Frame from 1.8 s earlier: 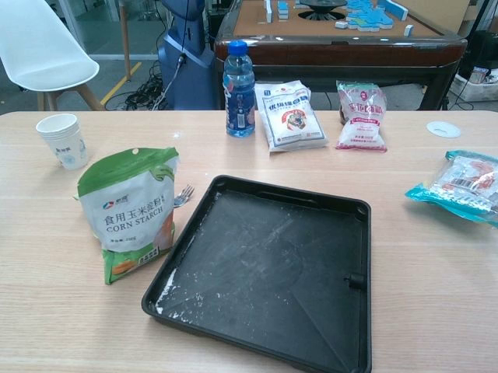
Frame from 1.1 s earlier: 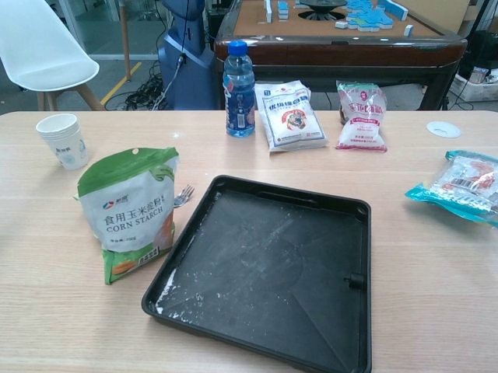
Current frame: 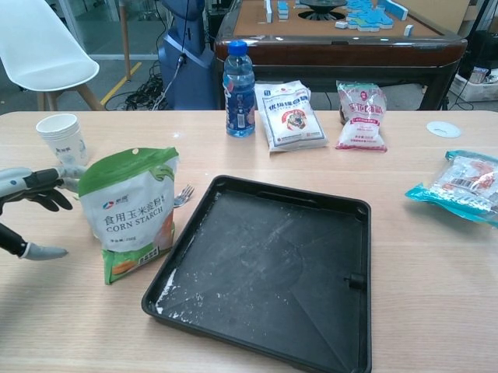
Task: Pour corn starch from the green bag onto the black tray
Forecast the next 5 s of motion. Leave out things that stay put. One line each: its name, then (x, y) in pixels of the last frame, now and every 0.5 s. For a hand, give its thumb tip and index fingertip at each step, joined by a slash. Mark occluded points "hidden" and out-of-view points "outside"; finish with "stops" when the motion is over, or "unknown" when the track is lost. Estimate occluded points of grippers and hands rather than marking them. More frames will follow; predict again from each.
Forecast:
green corn starch bag: (132, 209) (132, 209) (132, 209) (133, 208) (134, 206) (120, 186) (138, 191) (155, 206) (156, 213) (150, 208) (148, 219)
five-fingered robot hand: (68, 252)/(95, 173) (110, 253)/(127, 179) (138, 254)/(149, 184) (144, 253)/(153, 189) (148, 245)/(152, 197) (141, 221)/(142, 182) (150, 223)/(160, 183) (156, 232)/(181, 192) (150, 231)/(188, 199) (137, 217)/(178, 198) (133, 220)/(176, 207)

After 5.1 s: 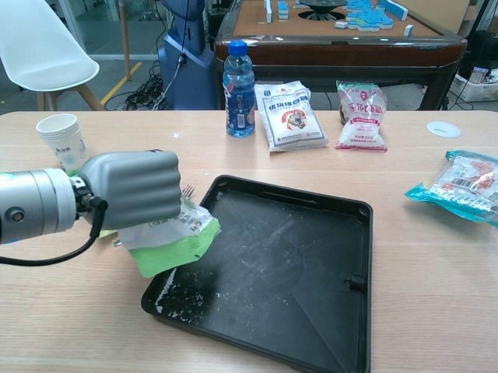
green corn starch bag: (147, 221) (142, 235) (141, 235) (140, 237) (142, 236) (143, 240) (146, 229) (146, 206) (147, 197) (145, 188) (129, 180)
five-fingered robot hand: (133, 221)/(176, 210) (132, 235)/(174, 220) (134, 235)/(174, 218) (132, 239)/(172, 221) (134, 237)/(173, 220) (135, 243)/(173, 226) (135, 234)/(174, 216) (143, 223)/(180, 195) (152, 221)/(173, 183) (153, 218)/(156, 175) (142, 208)/(140, 173)

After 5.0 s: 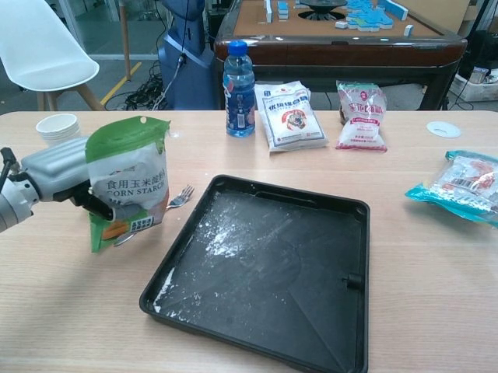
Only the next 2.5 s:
green corn starch bag: (129, 180) (138, 200) stops
five-fingered robot hand: (142, 208)/(140, 173) (151, 227)/(150, 192) (148, 232)/(151, 194) (135, 240)/(135, 191) (111, 245)/(114, 188) outside

